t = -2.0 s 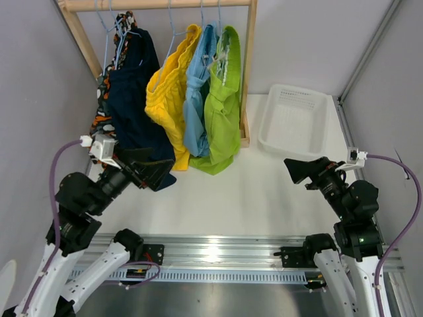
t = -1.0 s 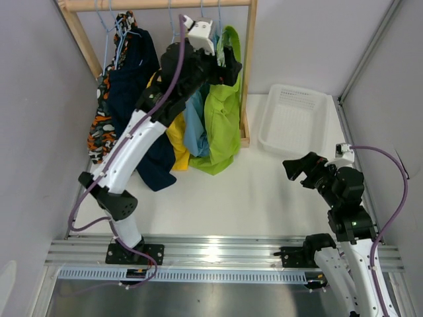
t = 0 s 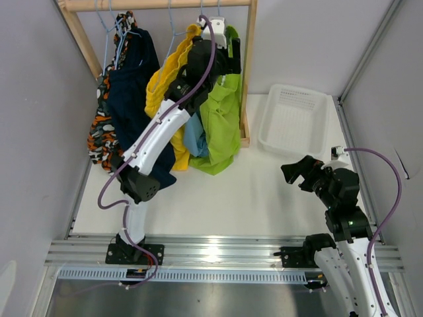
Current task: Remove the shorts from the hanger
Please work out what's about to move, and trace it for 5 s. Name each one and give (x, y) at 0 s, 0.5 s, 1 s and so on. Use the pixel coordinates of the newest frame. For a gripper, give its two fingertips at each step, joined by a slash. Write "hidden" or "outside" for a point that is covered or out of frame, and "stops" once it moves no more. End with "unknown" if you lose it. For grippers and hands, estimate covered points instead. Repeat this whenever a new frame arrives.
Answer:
green shorts: (221, 109) (221, 109) (222, 107) (219, 106) (205, 112) (193, 135) (194, 169) (192, 187) (206, 185) (221, 183) (232, 191)
blue wire hanger: (221, 50) (221, 50) (222, 49) (218, 47) (206, 55) (194, 83) (181, 128) (177, 146) (174, 135) (171, 124) (187, 102)
robot's left gripper: (214, 53)/(239, 55) (207, 49)/(232, 49) (215, 49)/(232, 49) (224, 50)/(224, 50) (196, 40)/(196, 40) (201, 118)/(201, 118) (159, 143)/(159, 143) (176, 151)/(176, 151) (171, 153)/(171, 153) (156, 156)/(156, 156) (179, 126)/(179, 126)
robot's right gripper: (282, 166)/(301, 172) (282, 167)/(301, 172) (282, 167)/(300, 173) (282, 167)/(300, 173) (282, 160)/(301, 165) (278, 156)/(296, 147) (268, 141)/(283, 128) (243, 141)/(248, 136) (284, 115)/(284, 115) (302, 116)/(303, 116) (259, 158)/(259, 158)

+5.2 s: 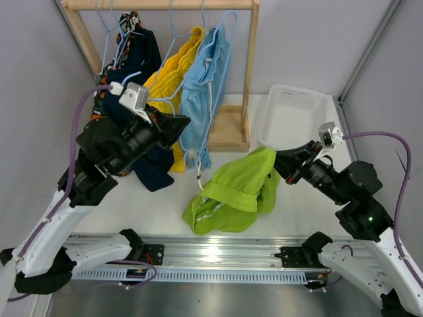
green shorts: (235, 194) (259, 188) (287, 138) (307, 102) (301, 122) (304, 120) stops
blue wire hanger: (194, 94) (197, 143) (195, 139) (194, 127) (219, 82) (233, 64) (245, 49) (236, 51) (233, 53) (235, 51) (231, 53)
robot's left gripper: (187, 117)/(189, 118) (186, 105)/(186, 105) (188, 110)/(188, 110) (185, 106)/(185, 106) (223, 50)/(223, 50) (236, 37)/(236, 37) (243, 21)/(243, 21) (233, 18)/(234, 18) (216, 30)/(239, 37) (166, 13)/(195, 23) (184, 48)/(209, 52)
robot's right gripper: (265, 153)/(265, 152) (278, 153)/(278, 153) (345, 2)/(346, 2) (335, 50)/(335, 50) (303, 100)/(323, 110) (280, 128)/(300, 133) (275, 134)/(295, 138) (268, 138)/(289, 140) (263, 142)/(285, 144) (269, 141)/(290, 144) (272, 144)/(294, 147)

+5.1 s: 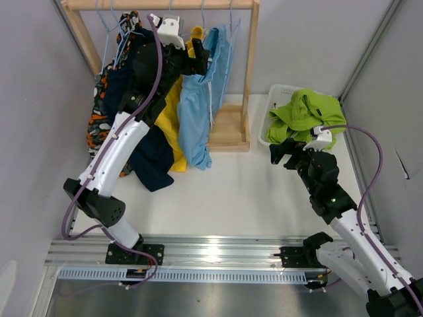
light blue shorts: (203, 96) (204, 95) (205, 92) (207, 93) (194, 122) (171, 168) (172, 195) (180, 195) (169, 184) (169, 183) (180, 182)
yellow shorts: (172, 97) (172, 97) (173, 97) (175, 97) (181, 97) (184, 96) stops
blue wire hanger: (203, 52) (204, 50) (207, 45) (207, 45) (186, 79) (171, 132) (170, 159) (168, 152) (163, 141) (168, 142) (173, 143)
robot's left gripper: (183, 47)/(208, 51) (189, 53)/(210, 57) (204, 56)/(204, 56) (205, 44)/(205, 44) (179, 92)/(179, 92) (168, 153)/(168, 153) (156, 173)/(156, 173) (161, 161)/(161, 161) (158, 152)/(158, 152) (164, 154)/(164, 154) (165, 159)/(165, 159)
robot's right gripper: (272, 145)/(294, 147) (273, 146)/(295, 149) (273, 149)/(296, 152) (274, 148)/(297, 151) (275, 147)/(298, 148) (260, 149)/(279, 140) (248, 151)/(263, 138) (240, 157)/(258, 143) (256, 148)/(278, 139) (223, 147)/(242, 134) (241, 130)/(242, 130)

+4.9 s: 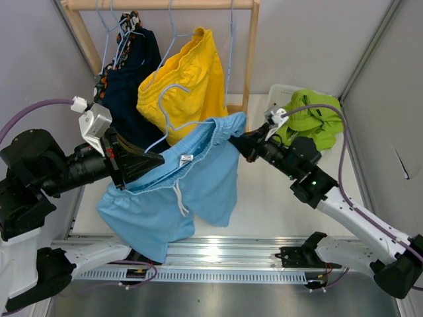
light blue shorts: (176, 184) (211, 165) (224, 169) (239, 191) (269, 145) (287, 90) (282, 91) (278, 96) stops
blue wire hanger: (171, 144) (185, 137) (144, 125) (147, 111) (176, 118) (194, 130) (216, 148) (214, 126) (208, 79) (219, 67) (206, 63)
robot's left gripper: (165, 158)/(165, 158) (172, 161)/(172, 161) (165, 163)/(165, 163) (184, 137)/(184, 137) (202, 172)/(202, 172) (203, 175)/(203, 175) (226, 203)/(226, 203) (212, 160)/(212, 160) (227, 111)/(227, 111) (238, 88)/(238, 88) (218, 78)/(218, 78)
robot's right gripper: (231, 136)/(231, 135) (290, 112)/(290, 112) (296, 113)/(296, 113) (249, 161)/(250, 161) (294, 53)/(294, 53) (325, 20)/(325, 21) (292, 91)/(314, 98) (310, 102)/(332, 99) (300, 127)/(320, 125) (295, 131)/(315, 130) (292, 133)/(311, 131)

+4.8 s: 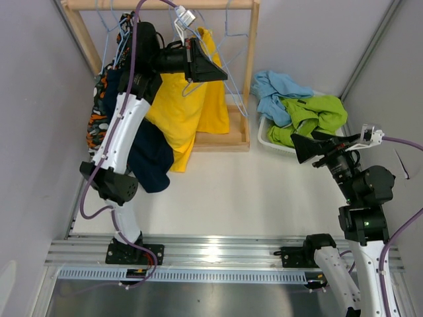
blue wire hanger: (221, 54) (232, 50) (229, 51) (228, 50) (225, 50) (227, 53) (238, 53) (232, 50) stops
blue wire hanger: (210, 58) (197, 74) (237, 115) (249, 147) (238, 152) (243, 155) (245, 151) (246, 136) (244, 133) (233, 131) (219, 116)
robot's left gripper: (227, 76)/(227, 76) (215, 101)/(215, 101) (234, 133)/(234, 133) (249, 202)/(249, 202) (239, 203)/(239, 203) (243, 204)/(243, 204) (245, 199)/(245, 199) (223, 168)/(223, 168) (215, 157)/(215, 157) (205, 146)/(205, 146) (204, 141)/(204, 141)
robot's right gripper: (293, 133)/(312, 131) (290, 130)/(308, 127) (290, 135)/(308, 126) (274, 104)/(290, 99) (273, 108)/(287, 103) (256, 114)/(267, 106) (244, 113)/(244, 112) (272, 107)/(273, 107) (272, 112)/(272, 112) (268, 116)/(268, 116) (262, 120)/(269, 118)

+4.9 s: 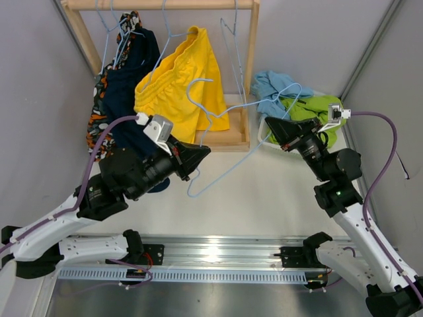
yellow shorts: (184, 96) (184, 96) (184, 96) (184, 96) (184, 96) (184, 96) (184, 96) (184, 96) (183, 95) (181, 93) (177, 115)
blue wire hanger: (235, 132) (172, 67) (191, 81) (210, 61) (219, 53) (217, 53) (219, 52) (214, 51) stops
blue wire hanger: (169, 50) (169, 50) (169, 50) (169, 50) (169, 50) (169, 50) (169, 50) (169, 50) (166, 49) (162, 44) (164, 73)
robot's left gripper: (208, 147)/(208, 147) (157, 90)/(157, 90) (185, 90)/(185, 90) (199, 62)/(199, 62) (211, 56)/(211, 56) (189, 60)/(213, 65) (133, 42)/(161, 43) (149, 54)/(171, 56) (168, 59)/(168, 59) (164, 53)/(164, 53) (163, 69)/(163, 69)
robot's right gripper: (268, 117)/(268, 117) (263, 128)/(278, 128) (275, 134)/(292, 133) (273, 140)/(290, 139) (272, 144)/(290, 143) (270, 148)/(287, 147) (270, 151)/(286, 149) (270, 152)/(286, 151) stops

